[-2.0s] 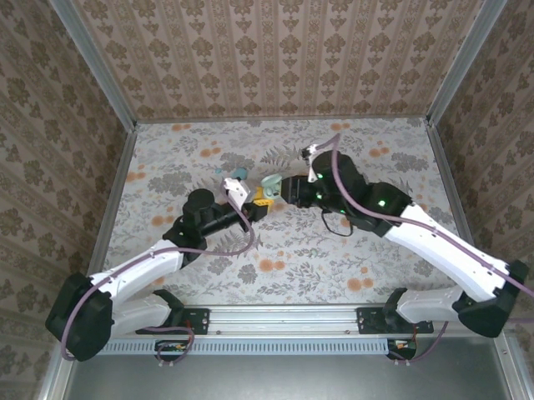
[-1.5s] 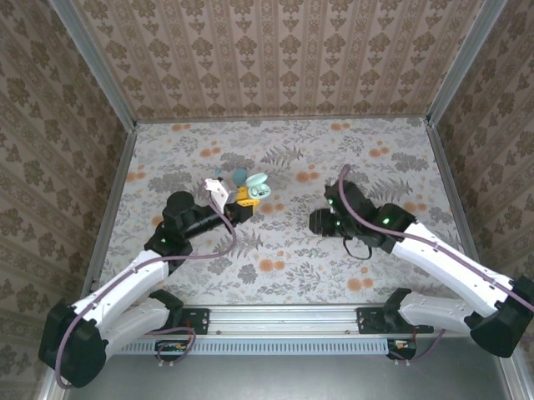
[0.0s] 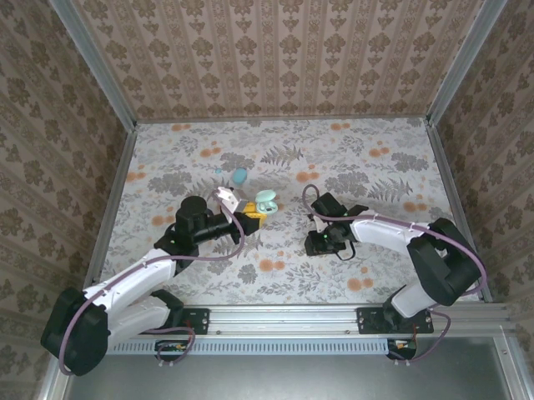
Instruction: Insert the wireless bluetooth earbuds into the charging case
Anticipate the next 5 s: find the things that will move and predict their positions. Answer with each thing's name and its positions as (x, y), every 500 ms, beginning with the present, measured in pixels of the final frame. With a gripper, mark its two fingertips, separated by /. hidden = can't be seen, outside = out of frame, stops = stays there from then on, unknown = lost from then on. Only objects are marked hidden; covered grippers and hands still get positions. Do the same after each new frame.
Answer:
mint green charging case: (266, 202) (269, 200) (271, 197) (275, 195) (280, 198) (284, 201) (287, 203) stops
robot's left gripper: (261, 210)/(264, 215) (261, 208)/(265, 213) (264, 205)/(267, 210) (269, 202)/(272, 207) (274, 205)/(276, 210) (279, 210)/(281, 216) stops
robot's right gripper: (309, 251)/(317, 251) (309, 253)/(314, 252) (315, 237)/(319, 237) (319, 206)/(322, 205) (298, 205)/(300, 203) (294, 204)/(297, 202) (292, 206)/(294, 204) (293, 206)/(296, 204) (292, 208)/(295, 205) stops

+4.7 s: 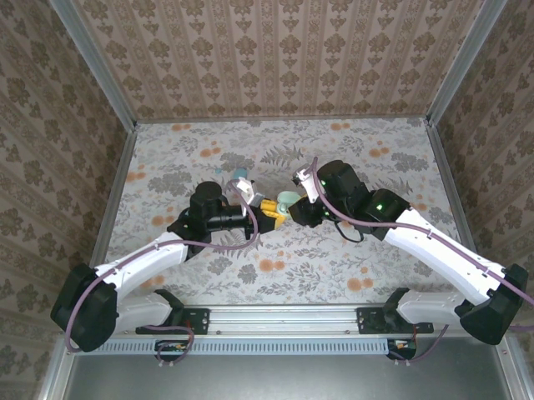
mint green charging case: (288, 203) (289, 200) (292, 197) (296, 197) (300, 198) (298, 200) (297, 199) (295, 199) hidden hidden hidden
robot's left gripper: (282, 211)/(283, 217) (282, 208)/(284, 214) (285, 206)/(287, 211) (290, 203)/(291, 209) (294, 205)/(295, 211) (293, 205)/(294, 210) (290, 201)/(292, 207) (288, 200)/(290, 206) (289, 202)/(289, 202) (282, 199)/(283, 200) (278, 197)/(282, 204)
robot's right gripper: (290, 210)/(297, 205) (291, 206)/(298, 201) (307, 188)/(316, 186) (303, 178)/(309, 178) (296, 182)/(301, 183) (299, 194)/(303, 195) (301, 194)/(308, 196) (298, 193)/(306, 198) (302, 193)/(310, 200) (313, 187)/(323, 193) (327, 172)/(341, 176)

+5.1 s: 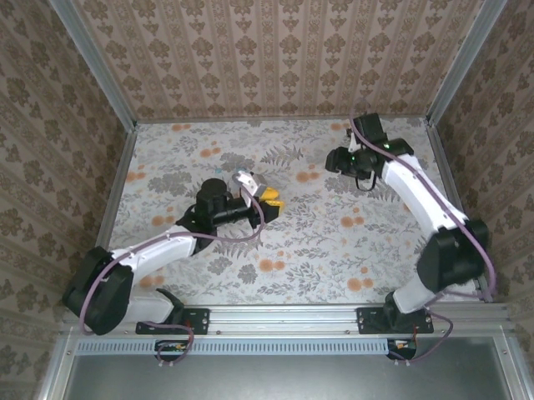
robot's left gripper: (278, 195)/(284, 204) (285, 197)/(294, 209) (287, 198)/(297, 211) (287, 196)/(296, 209) (286, 196)/(296, 209) (284, 198)/(294, 211) (253, 183)/(264, 195) (227, 202)/(241, 211) (226, 206)/(239, 215) stops
robot's right gripper: (331, 166)/(346, 170) (344, 155)/(360, 160) (341, 159)/(356, 163) (339, 177)/(353, 181) (334, 184)/(348, 188) (330, 186)/(341, 188) (307, 190)/(317, 186) (290, 244)/(296, 237) (287, 247)/(300, 233) (286, 251)/(299, 238) (292, 247)/(299, 240)

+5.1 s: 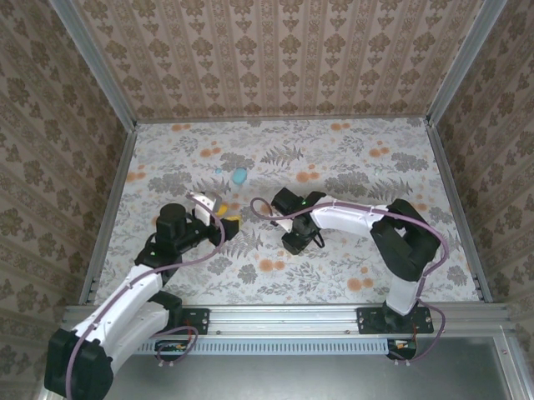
mint green charging case: hidden (294, 231) (294, 235) (294, 240) (293, 240) (293, 239) (293, 236) (292, 231) (290, 228) (280, 217) (277, 214)
mint green earbud: hidden hidden hidden hidden hidden hidden hidden hidden (295, 233) (285, 223) (282, 220)
robot's left gripper: (227, 208)/(240, 218) (253, 222)/(259, 241) (281, 229)/(282, 251) (289, 230)/(289, 251) (291, 229)/(291, 251) (293, 231)/(292, 248) (292, 235)/(292, 244) (290, 233)/(290, 241) (283, 229)/(283, 237) (271, 219)/(273, 226) (270, 218)/(272, 224)
robot's right gripper: (293, 247)/(300, 240) (296, 239)/(299, 229) (299, 252)/(300, 240) (298, 251)/(299, 239) (298, 249)/(299, 238) (297, 248)/(297, 236) (296, 245)/(298, 231) (294, 234)/(299, 216) (290, 213)/(300, 194) (313, 183)/(329, 181) (332, 199)/(343, 205)

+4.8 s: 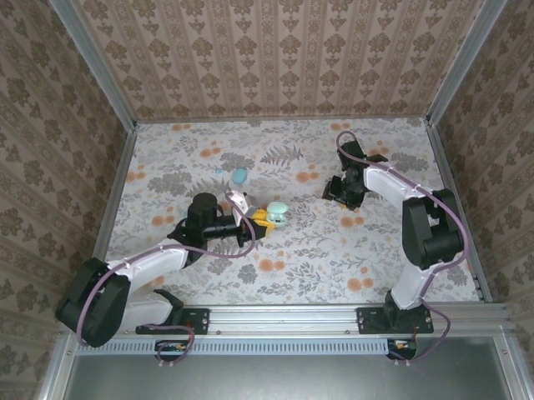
robot's right gripper: (328, 199)/(340, 205) (332, 196)/(342, 203) (329, 190)/(338, 195) (329, 195)/(339, 198) (330, 191)/(336, 193) (328, 195)/(339, 197) (322, 192)/(332, 193) (323, 193)/(333, 192) (326, 193)/(336, 192) (328, 196)/(333, 196) (324, 197)/(327, 197)

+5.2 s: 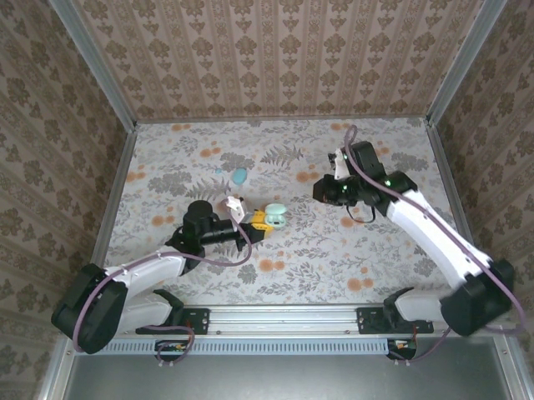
robot's right gripper: (314, 194)/(316, 194) (276, 212)/(278, 212) (271, 211)/(273, 212) (274, 212)/(278, 213) (274, 212)/(283, 214) (276, 212)/(285, 213) (277, 213)/(284, 214) (278, 213)/(282, 213) (277, 212)/(281, 212) (274, 214)/(278, 215) (269, 217)/(278, 218)

